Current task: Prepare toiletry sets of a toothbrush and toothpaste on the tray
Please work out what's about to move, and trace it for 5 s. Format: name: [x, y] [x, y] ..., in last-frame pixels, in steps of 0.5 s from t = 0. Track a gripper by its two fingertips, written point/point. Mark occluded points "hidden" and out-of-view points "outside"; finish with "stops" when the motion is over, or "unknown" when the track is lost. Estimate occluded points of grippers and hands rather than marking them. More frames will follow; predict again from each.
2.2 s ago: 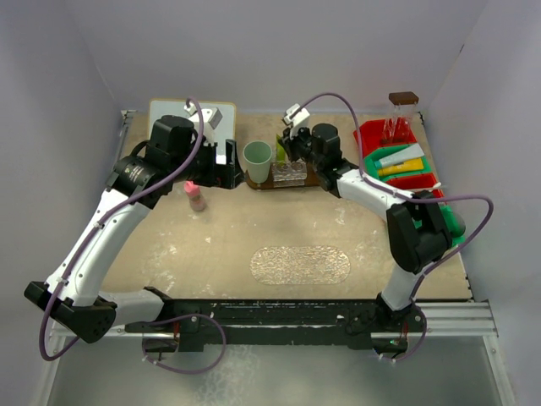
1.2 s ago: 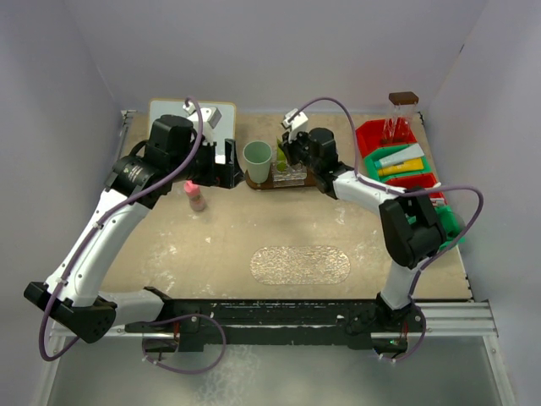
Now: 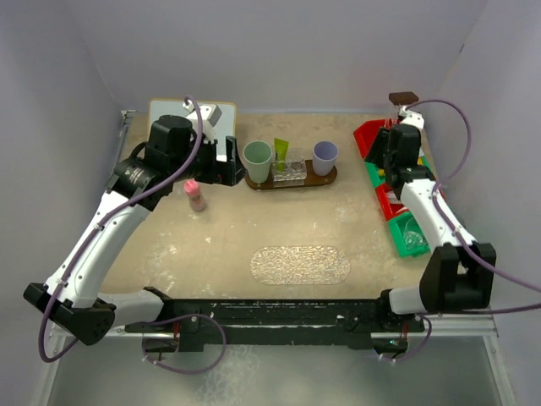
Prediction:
white toothpaste tube with teal cap: [401, 156] [401, 156] [401, 156] [401, 156] [395, 161] [336, 165] [294, 166] [293, 164] [294, 170] [294, 176] [301, 176]
robot's left gripper: [217, 166]/[247, 172] [219, 168]/[248, 174] [219, 167]/[248, 173] [217, 163]/[247, 169] [219, 164]/[248, 170] [261, 174]/[281, 173] [273, 193]/[292, 191] [282, 189]/[287, 189] [279, 197]/[283, 199] [282, 202]/[285, 205] [280, 203]/[283, 208]
robot's right gripper: [371, 152]/[389, 157] [388, 146]/[399, 155] [388, 159]/[397, 169] [389, 156]/[394, 162] [393, 160]/[396, 165] [324, 176]/[327, 178] [286, 175]/[289, 177] [284, 173]/[288, 176] [319, 156]/[337, 157] [310, 162]/[313, 160] [310, 162]/[310, 162]

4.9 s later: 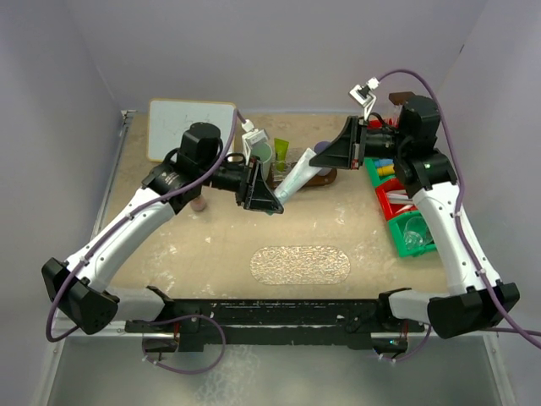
white toothpaste tube with teal cap: [294, 178] [317, 170] [312, 156] [307, 146] [302, 145] [297, 145] [295, 146] [294, 150] stops
robot's left gripper: [281, 205]/[283, 208] [242, 184]/[263, 187] [221, 179]/[251, 179] [217, 175]/[247, 174] [215, 174]/[246, 173] [213, 173]/[244, 173] [209, 172]/[240, 173] stops
robot's right gripper: [310, 161]/[310, 161] [327, 157]/[327, 157] [321, 141]/[321, 141] [307, 129]/[307, 129] [301, 130]/[301, 130] [296, 132]/[296, 132] [296, 132]/[296, 132] [295, 136]/[295, 136] [295, 141]/[295, 141] [292, 141]/[297, 140] [323, 149]/[344, 144]

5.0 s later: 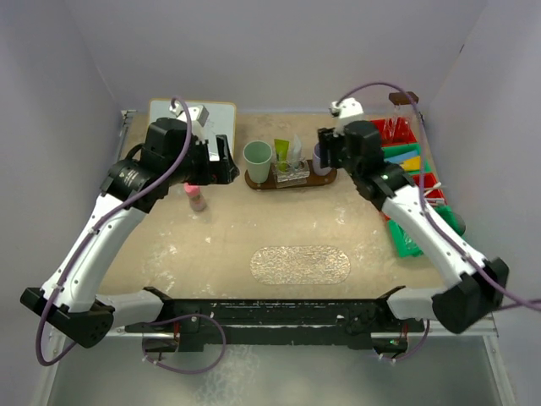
robot's left gripper: [206, 171]/[238, 171] [218, 177]/[247, 178] [216, 176]/[245, 178] [209, 179]/[239, 181] [206, 179]/[236, 181] [204, 179]/[235, 181] [208, 179]/[238, 181] [213, 181]/[242, 184] [216, 184]/[245, 186] stops
robot's right gripper: [322, 149]/[343, 144] [384, 185]/[403, 192] [308, 189]/[321, 187] [287, 181]/[298, 183] [282, 179]/[292, 182] [283, 184]/[297, 187] [348, 187]/[368, 191] [410, 187]/[423, 199] [419, 180]/[426, 190] [420, 184]/[424, 190] [423, 186]/[425, 192]

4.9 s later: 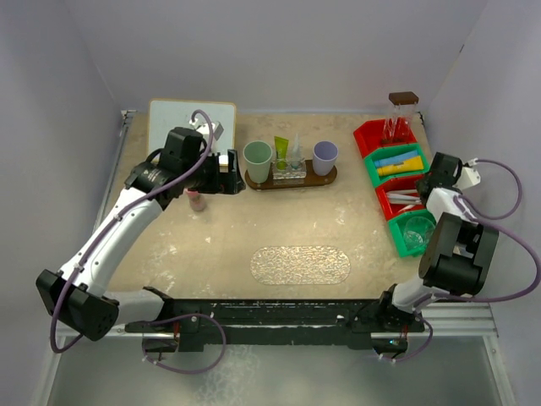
pale gray toothbrush: [419, 198] [417, 192] [415, 182] [381, 161] [298, 149] [278, 155] [275, 159] [275, 161] [275, 163] [276, 164] [276, 167]
robot's left gripper: [215, 184]/[244, 186] [216, 182]/[245, 184] [212, 178]/[241, 180] [209, 175]/[238, 177] [212, 177]/[241, 177] stops
robot's right gripper: [423, 186]/[426, 192] [423, 187]/[425, 191] [429, 178]/[429, 179] [388, 152]/[389, 152] [293, 147]/[293, 146] [275, 157]/[275, 156] [272, 160]/[272, 159] [271, 163]/[271, 162] [271, 165]/[271, 164] [271, 166]/[271, 164] [271, 171]/[271, 165]

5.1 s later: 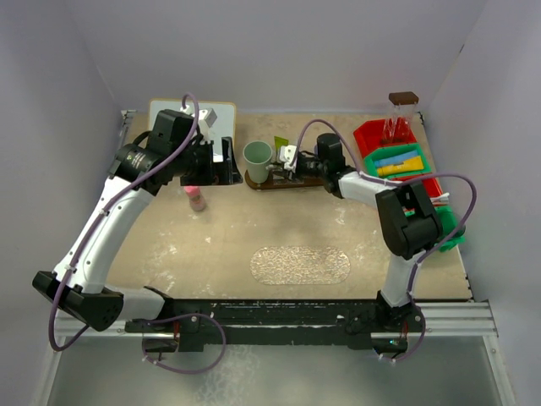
light blue toothbrush: [417, 200] [417, 200] [417, 200] [417, 200] [417, 200] [417, 200] [417, 200] [417, 200] [417, 181] [340, 161] [273, 174]
robot's left gripper: [211, 180]/[242, 179] [213, 175]/[243, 174] [215, 169]/[243, 170] [216, 166]/[245, 169] [222, 164]/[250, 170] [222, 159]/[249, 167] [220, 160]/[248, 169] [217, 158]/[245, 166] [217, 158]/[245, 166] [229, 165]/[254, 168] [244, 179]/[265, 178]
robot's right gripper: [271, 173]/[272, 166] [278, 180]/[281, 161] [339, 189]/[361, 179] [403, 181]/[420, 193] [417, 188]/[425, 197] [423, 192]/[427, 198] [423, 193]/[427, 199] [424, 199]/[425, 201] [435, 180]/[435, 180] [359, 145]/[359, 145] [272, 171]/[272, 171]

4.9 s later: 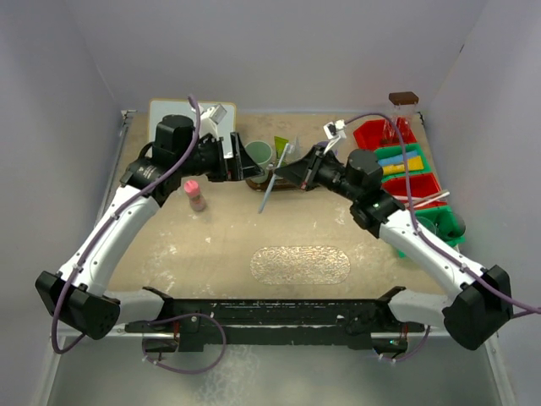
light blue toothbrush: [274, 178] [271, 167] [270, 179] [272, 199] [275, 220] [275, 225] [276, 228] [279, 229] [289, 224] [305, 199] [314, 179]
robot's left gripper: [241, 172]/[263, 171] [259, 194]/[274, 197] [264, 197]/[266, 198] [260, 214]/[261, 215] [266, 234]/[267, 236] [267, 241]/[268, 242] [267, 241]/[268, 242] [268, 242]/[268, 243] [258, 221]/[266, 233] [222, 169]/[248, 179] [221, 165]/[247, 171]
robot's right gripper: [277, 169]/[277, 169] [272, 161]/[272, 161] [276, 175]/[279, 176] [307, 205]/[326, 189] [296, 213]/[305, 196] [291, 217]/[295, 206] [294, 224]/[294, 217] [295, 224]/[294, 219] [307, 239]/[307, 239] [328, 218]/[328, 218] [321, 185]/[321, 185]

